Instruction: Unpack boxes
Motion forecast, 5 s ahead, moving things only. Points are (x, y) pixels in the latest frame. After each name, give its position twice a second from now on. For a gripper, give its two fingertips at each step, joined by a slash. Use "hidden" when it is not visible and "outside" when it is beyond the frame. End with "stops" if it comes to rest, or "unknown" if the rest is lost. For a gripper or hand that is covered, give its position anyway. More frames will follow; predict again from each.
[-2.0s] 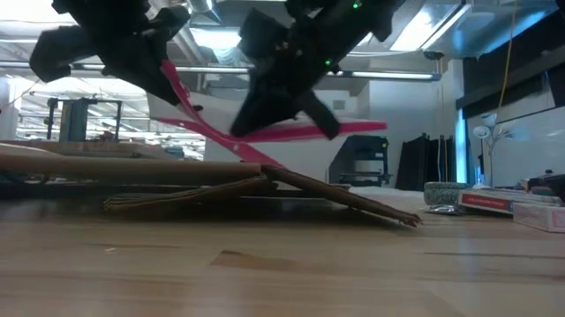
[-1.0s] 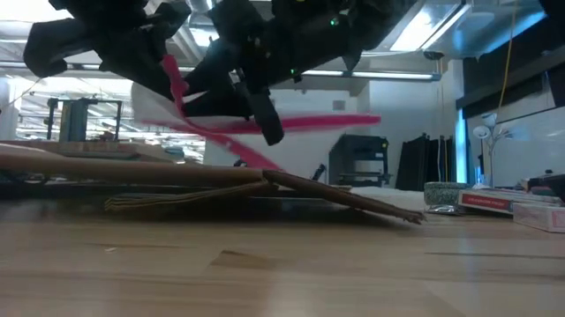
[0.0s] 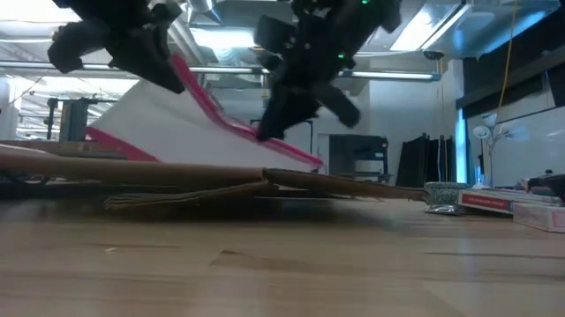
white mesh pouch with pink trim: (196, 134) (197, 134) (184, 137) (181, 137) (186, 147) (194, 162) stops
robot's left gripper: (184, 97)/(184, 97) (141, 104)/(141, 104) (126, 111)/(125, 111) (156, 57)/(145, 56) (198, 65)/(195, 65) (233, 140)/(234, 145) (234, 180)/(238, 188) (237, 161)/(237, 161) (239, 147)/(240, 147) (238, 165)/(245, 166) (232, 180)/(242, 182)
robot's right gripper: (258, 136)/(258, 136) (345, 158)/(345, 158) (360, 164)/(359, 160) (337, 151)/(337, 146) (278, 142)/(279, 138) (277, 174)/(278, 164) (275, 179)/(278, 171) (267, 159)/(269, 152) (271, 159)/(276, 149) (273, 163)/(278, 154) (272, 161)/(278, 153)

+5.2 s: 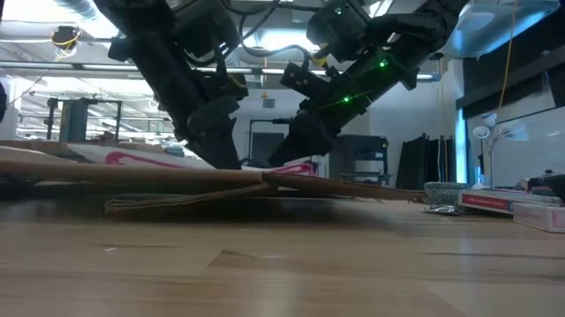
white mesh pouch with pink trim: (196, 163) (193, 173) (192, 166) (192, 166) (191, 166) (191, 166) (187, 166) (182, 169) (191, 160) (201, 150) (201, 143)
flattened brown cardboard box: (206, 182) (193, 194) (187, 187) (187, 186) (187, 185) (187, 185) (187, 185) (186, 189) (188, 187) stops
robot's left gripper: (232, 181)/(241, 183) (230, 208)/(230, 208) (227, 144)/(227, 144) (259, 166)/(263, 172) (261, 168)/(268, 175) (260, 174)/(268, 180) (253, 175)/(260, 183) (237, 171)/(240, 183) (232, 182)/(232, 182) (251, 122)/(251, 122) (256, 98)/(256, 98)
robot's right gripper: (271, 160)/(277, 153) (270, 162)/(276, 154) (274, 166)/(280, 158) (285, 171)/(291, 161) (284, 171)/(290, 161) (284, 171)/(290, 161) (285, 172)/(290, 161) (285, 172)/(290, 162) (274, 166)/(279, 158) (247, 132)/(251, 125) (227, 161)/(235, 153)

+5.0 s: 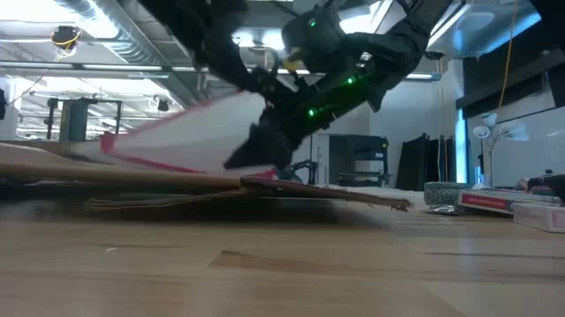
white mesh pouch with pink trim: (201, 143) (196, 148) (190, 144) (193, 147) (197, 148) (205, 143) stops
flattened brown cardboard box: (191, 186) (192, 190) (192, 181) (196, 193) (200, 197) (206, 187) (210, 179) stops
grey speckled roll: (446, 194) (446, 194) (446, 194) (446, 194) (446, 194) (446, 194) (446, 194) (446, 194) (446, 194) (445, 194) (379, 136)
robot's left gripper: (256, 98)/(256, 98) (238, 97)/(238, 97) (248, 92)/(249, 92) (259, 71)/(259, 71) (239, 84)/(240, 84) (242, 90)/(243, 90) stops
robot's right gripper: (227, 161)/(235, 153) (236, 182)/(247, 178) (204, 120)/(220, 121) (207, 146)/(223, 142) (234, 202)/(249, 196) (227, 131)/(240, 132) (298, 99)/(302, 100) (396, 136)/(400, 139) (439, 177)/(446, 181) (439, 200)/(447, 199) (416, 180)/(419, 181)

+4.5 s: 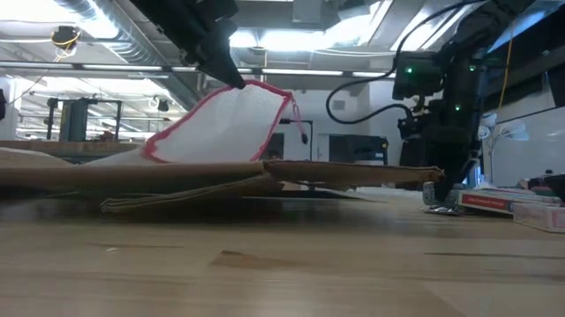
white mesh pouch with pink trim: (207, 139) (207, 139) (206, 137) (199, 138) (189, 144) (187, 144) (185, 145) (183, 146) (183, 148) (185, 149) (180, 149)
flattened brown cardboard box: (210, 177) (210, 177) (210, 177) (212, 182) (215, 188) (215, 190) (215, 190) (214, 189) (210, 189) (202, 190) (189, 189)
grey speckled roll: (445, 194) (379, 136) (308, 95) (256, 85) (247, 130) (247, 164) (244, 165) (237, 164) (228, 164) (217, 165) (193, 165)
robot's left gripper: (243, 92)/(244, 92) (243, 92)/(244, 92) (247, 88)/(247, 88) (257, 74)/(258, 73) (253, 79)/(254, 78) (250, 84)/(250, 83) (245, 89)/(246, 89) (247, 88)/(248, 87) (245, 93)/(246, 93) stops
robot's right gripper: (439, 200)/(447, 199) (416, 180)/(419, 181) (290, 45)/(296, 63) (228, 102)/(246, 104) (232, 110)/(246, 105) (260, 121)/(259, 124) (314, 133)/(315, 141) (255, 169)/(265, 169) (207, 139)/(222, 133) (256, 153)/(264, 152) (216, 171)/(217, 171)

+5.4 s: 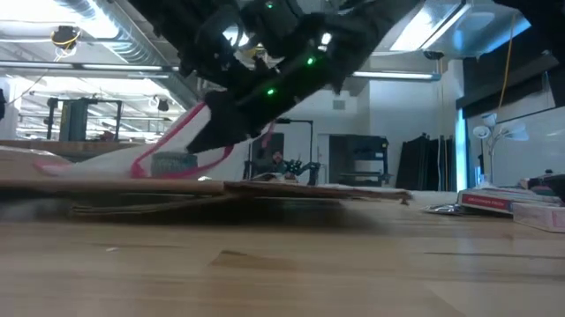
white mesh pouch with pink trim: (177, 150) (192, 145) (192, 145) (192, 145) (192, 145) (192, 145) (192, 145) (192, 145) (195, 142) (204, 134) (199, 138)
grey speckled roll: (174, 165) (177, 166) (177, 166) (177, 166) (177, 166) (177, 166) (177, 166) (177, 166) (181, 165) (193, 164) (190, 164)
red and white playing card box: (505, 202) (505, 202) (505, 202) (505, 202) (501, 194) (492, 186) (472, 198) (445, 186) (378, 141) (267, 101) (259, 114)
silver foil packet: (459, 210) (459, 210) (459, 210) (459, 210) (456, 209) (452, 209) (446, 207) stops
robot's left gripper: (247, 98)/(247, 98) (243, 97)/(244, 97) (242, 98)/(242, 98) (241, 99)/(242, 99) (241, 99)/(242, 99) (242, 99)/(242, 99) (242, 99)/(242, 99) (241, 99)/(242, 99) (244, 97)/(244, 97) (257, 80)/(258, 80) (253, 86)/(254, 85)
robot's right gripper: (191, 147)/(193, 147) (298, 124)/(299, 123) (391, 115)/(391, 117) (498, 152)/(502, 162) (503, 199)/(511, 195) (501, 208)/(506, 206) (478, 219)/(484, 213) (460, 214)/(466, 205) (382, 136)/(388, 144) (246, 107)/(261, 113) (258, 137)/(274, 141)

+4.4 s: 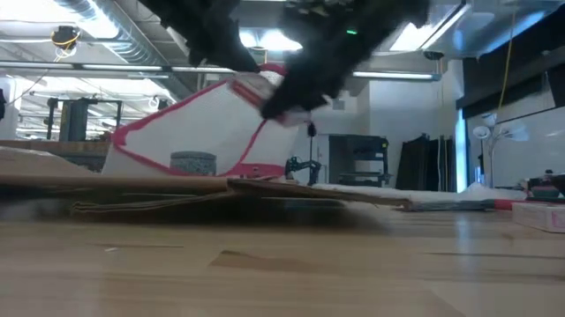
white mesh pouch with pink trim: (205, 133) (200, 137) (195, 142) (190, 146) (190, 152) stops
flattened brown cardboard box: (180, 186) (181, 187) (182, 188) (183, 188) (185, 199) (182, 199) stops
red and white playing card box: (268, 99) (261, 111) (253, 124) (245, 137) (224, 178) stops
small pale pink box: (541, 217) (541, 217) (541, 217) (541, 217) (541, 217) (541, 217) (541, 217) (542, 217) (544, 218) (545, 218) (436, 189)
robot's left gripper: (258, 79)/(258, 79) (254, 85)/(254, 85) (252, 86)/(253, 86) (250, 84)/(251, 84) (245, 90)/(245, 90) (236, 99)/(237, 99) stops
robot's right gripper: (269, 115)/(281, 120) (238, 117)/(255, 124) (270, 143)/(287, 148) (241, 151)/(261, 151) (223, 148)/(253, 151) (370, 147)/(366, 140) (493, 173)/(475, 162) (548, 197)/(514, 187) outside/(551, 189) outside (560, 218)/(510, 205)

